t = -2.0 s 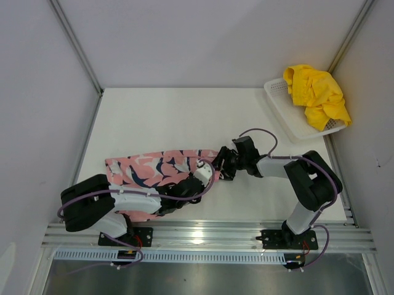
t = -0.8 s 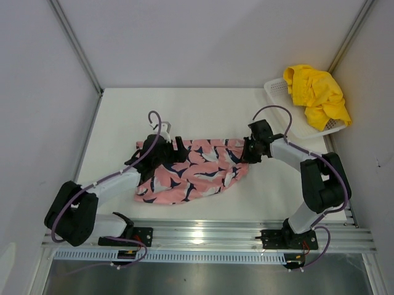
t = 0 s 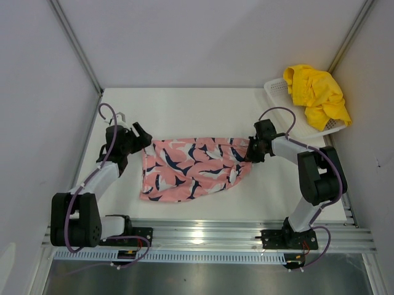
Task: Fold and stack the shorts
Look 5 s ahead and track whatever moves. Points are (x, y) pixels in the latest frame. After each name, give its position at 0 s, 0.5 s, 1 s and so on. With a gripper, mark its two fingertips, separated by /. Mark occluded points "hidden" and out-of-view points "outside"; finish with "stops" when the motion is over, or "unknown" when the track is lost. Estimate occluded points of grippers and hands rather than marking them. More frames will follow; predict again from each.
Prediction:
pink patterned shorts: (191, 167) (191, 166) (193, 164) (194, 162) (195, 161) (196, 155) (196, 149) (196, 145) (197, 145) (201, 142) (189, 144)
robot's left gripper: (136, 143)/(150, 136) (143, 149)/(150, 144) (147, 142)/(147, 142) (137, 144)/(143, 140) (139, 144)/(150, 138) (147, 161)/(158, 155) (151, 166)/(161, 162) (153, 175)/(161, 171) (159, 176)/(159, 176) (155, 179)/(155, 179) (152, 132)/(162, 129)
robot's right gripper: (245, 161)/(245, 161) (245, 161)/(245, 161) (244, 160)/(245, 160) (247, 157)/(248, 157) (247, 157)/(247, 157) (247, 145)/(247, 145) (246, 141)/(246, 141) (246, 141)/(247, 141) (247, 141)/(247, 141) (252, 140)/(252, 140) (242, 143)/(242, 143)

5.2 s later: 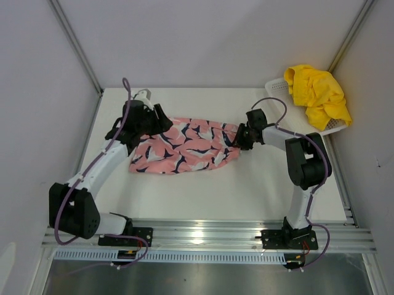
pink patterned shorts: (183, 146) (189, 147) (189, 147) (189, 147) (190, 147) (190, 146) (190, 146) (190, 146) (190, 145) stops
robot's left gripper: (161, 126)/(172, 124) (170, 153)/(181, 152) (178, 163)/(188, 163) (180, 168)/(190, 168) (182, 169)/(191, 169) (183, 169)/(191, 169) (183, 169)/(191, 169) (183, 169)/(191, 169) (183, 169)/(191, 169) (183, 169)/(191, 169) (186, 166)/(193, 167)
robot's right gripper: (232, 147)/(236, 148) (241, 146)/(252, 147) (220, 122)/(231, 120) (214, 135)/(223, 130) (220, 129)/(220, 129) (221, 124)/(224, 122) (218, 131)/(225, 128) (218, 134)/(225, 130) (222, 134)/(222, 134) (225, 127)/(225, 127) (227, 120)/(227, 120)

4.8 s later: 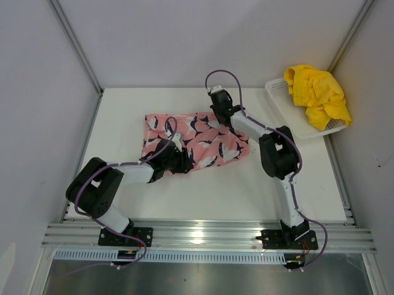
pink patterned shorts: (192, 142) (191, 144) (187, 147) (187, 147) (187, 147) (186, 146) (185, 146) (184, 147) stops
robot's left gripper: (186, 167)/(192, 167) (186, 166)/(193, 167) (178, 168)/(188, 169) (179, 154)/(192, 155) (195, 148)/(207, 149) (212, 143)/(221, 145) (203, 151)/(214, 155) (216, 160)/(227, 175) (216, 159)/(227, 173) (222, 164)/(222, 164) (220, 164)/(220, 164)
robot's right gripper: (226, 117)/(226, 117) (223, 120)/(229, 117) (238, 106)/(255, 109) (235, 153)/(249, 163) (229, 150)/(239, 164) (229, 141)/(235, 154) (233, 153)/(234, 154) (232, 158)/(233, 159) (228, 160)/(229, 161) (224, 155)/(232, 164) (225, 153)/(231, 161)

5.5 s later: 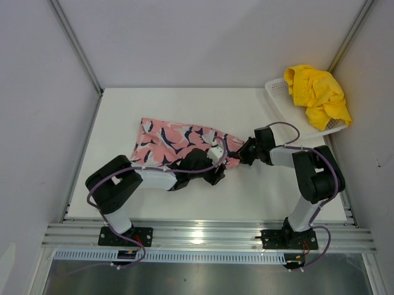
pink patterned shorts: (184, 149) (193, 155) (199, 154) (200, 152) (199, 152) (199, 151) (197, 152) (195, 156) (194, 158) (193, 159) (191, 160)
robot's left gripper: (216, 165)/(224, 175) (199, 143)/(202, 144) (204, 158)/(204, 158) (213, 160)/(213, 160) (209, 157)/(209, 157) (175, 163)/(175, 163) (180, 170)/(180, 170) (183, 171)/(183, 171) (180, 176)/(180, 176) (176, 175)/(176, 175) (167, 158)/(167, 158)
robot's right gripper: (231, 157)/(231, 158) (245, 160)/(245, 160) (247, 143)/(247, 143) (229, 132)/(230, 132) (228, 133)/(228, 133) (227, 128)/(227, 128) (210, 129)/(211, 129) (190, 142)/(191, 142) (178, 155)/(187, 153) (180, 142)/(189, 141) (183, 153)/(183, 153)

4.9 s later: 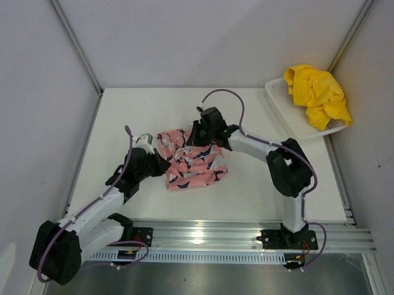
pink patterned shorts: (192, 159) (189, 163) (188, 165) (188, 164) (188, 164) (188, 164) (185, 163) (183, 161) (182, 156) (181, 152) (181, 150)
robot's left gripper: (170, 163)/(170, 163) (167, 151)/(167, 151) (171, 154)/(171, 154) (172, 160)/(172, 160) (171, 160)/(171, 160) (171, 159)/(171, 159) (171, 158)/(171, 158) (184, 140)/(184, 140) (188, 138)/(197, 139) (160, 135)/(178, 133) (156, 144)/(174, 142)
robot's right gripper: (186, 144)/(186, 144) (172, 171)/(172, 171) (184, 155)/(184, 155) (199, 156)/(200, 156) (196, 148)/(205, 150) (201, 132)/(210, 133) (196, 138)/(201, 139) (208, 159)/(208, 159) (196, 173)/(210, 172) (200, 161)/(217, 163) (199, 154)/(209, 156)

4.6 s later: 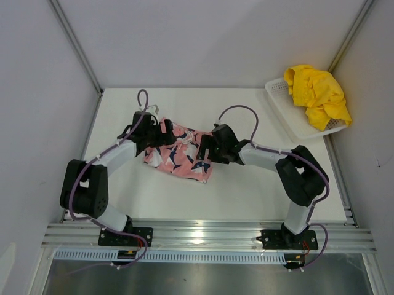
pink patterned shorts: (180, 151) (181, 150) (181, 150) (172, 159) (161, 168) (149, 178) (134, 184) (123, 186) stops
robot's left gripper: (158, 142)/(175, 140) (158, 144)/(170, 142) (161, 144)/(162, 144) (151, 162)/(159, 159) (138, 155)/(156, 149) (135, 156)/(153, 151) (130, 151)/(149, 146) (127, 149)/(146, 145) (131, 152)/(150, 150) (146, 158)/(162, 156) (150, 161)/(165, 159)
robot's right gripper: (197, 158)/(214, 160) (206, 156)/(207, 156) (210, 153)/(210, 153) (205, 156)/(205, 156) (186, 171)/(186, 171) (172, 182)/(172, 182) (160, 186)/(160, 186) (146, 189)/(155, 186) (202, 127)/(218, 129) (285, 93)/(301, 105) (284, 88)/(301, 96)

